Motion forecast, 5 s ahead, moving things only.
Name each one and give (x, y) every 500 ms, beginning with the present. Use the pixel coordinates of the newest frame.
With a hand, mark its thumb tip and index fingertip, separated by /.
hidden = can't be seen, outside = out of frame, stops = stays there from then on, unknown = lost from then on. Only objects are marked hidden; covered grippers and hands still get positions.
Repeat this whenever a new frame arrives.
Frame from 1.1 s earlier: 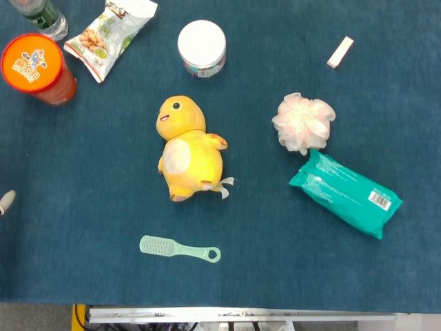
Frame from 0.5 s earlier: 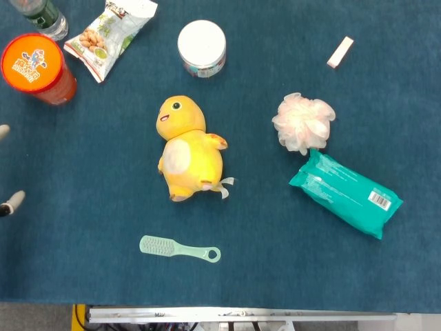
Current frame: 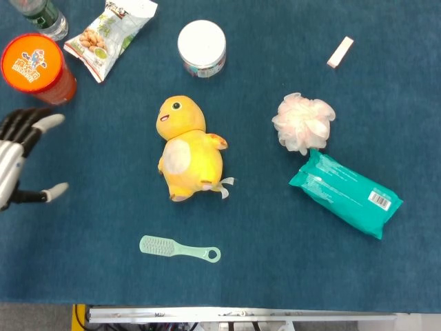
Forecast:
five-fingered robot hand: (67, 185)/(63, 118) (116, 169)/(116, 107) (154, 142)/(152, 92) (177, 125)/(174, 84) (195, 119)/(192, 88) (196, 122)/(195, 100) (193, 118)/(192, 95) (191, 118)/(189, 95) (187, 120)/(186, 97) (187, 120)/(185, 97) (180, 121)/(178, 98)

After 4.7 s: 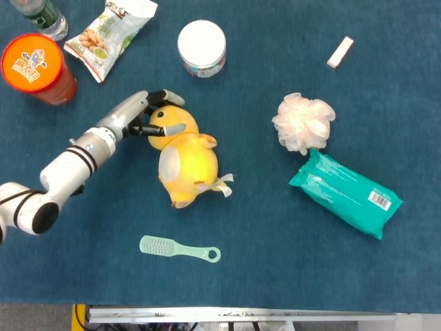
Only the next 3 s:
five-fingered robot hand: (185, 126)/(183, 103) (176, 118)/(174, 94) (179, 125)/(177, 101) (178, 124)/(176, 99) (156, 119)/(154, 79) (92, 130)/(82, 73) (36, 141)/(16, 84)

